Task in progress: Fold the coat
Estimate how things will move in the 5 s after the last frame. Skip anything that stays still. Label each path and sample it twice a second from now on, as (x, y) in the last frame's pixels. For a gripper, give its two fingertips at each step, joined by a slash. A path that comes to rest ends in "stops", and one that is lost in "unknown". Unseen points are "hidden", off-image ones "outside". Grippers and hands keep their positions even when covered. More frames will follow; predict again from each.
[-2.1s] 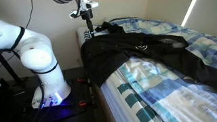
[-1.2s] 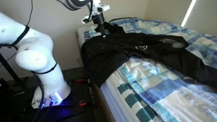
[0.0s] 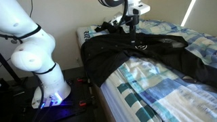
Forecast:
black coat: (142, 53) (142, 53) (142, 53) (142, 53) (142, 53) (142, 52) (137, 48) stops
gripper: (134, 45)/(133, 38) (135, 48)/(136, 41) (148, 63)/(152, 55) (162, 63)/(167, 55) (163, 69)/(168, 63) (170, 63)/(171, 61) (171, 44)/(171, 44) (150, 37)/(150, 37) (145, 42)/(144, 41) (149, 36)/(148, 33) (151, 29)/(151, 25)

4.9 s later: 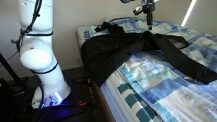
gripper: (151, 29)/(151, 25) (145, 35)/(149, 31) (143, 45)/(150, 41) (148, 47)/(157, 43) (151, 51)/(160, 45) (154, 50)/(166, 46) (160, 52)/(176, 48) (159, 62)/(173, 60) (162, 64)/(177, 62) (163, 65)/(178, 64) (165, 65)/(182, 64)

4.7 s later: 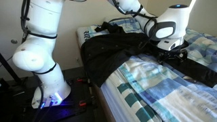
black coat: (138, 49) (138, 49) (138, 49) (135, 49) (131, 48) (128, 47) (126, 47) stops
gripper: (163, 65)/(179, 64) (168, 66)/(184, 64) (177, 66)/(187, 65) (179, 58)/(179, 58) (173, 39)/(173, 39) (168, 29)/(168, 29) (159, 28)/(159, 28) (152, 29)/(152, 29) (149, 31)/(149, 31) (149, 31)/(149, 31) (150, 30)/(150, 30)

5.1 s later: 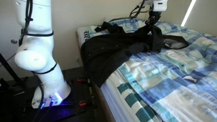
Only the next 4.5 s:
gripper: (150, 30)/(150, 30) (148, 25)/(148, 25) (140, 25)/(140, 24) (136, 28)/(136, 28) (133, 27)/(133, 27) (135, 28)/(135, 27) (138, 29)/(139, 25) (132, 21)/(134, 18) (124, 19)/(127, 16) (121, 21)/(126, 18)

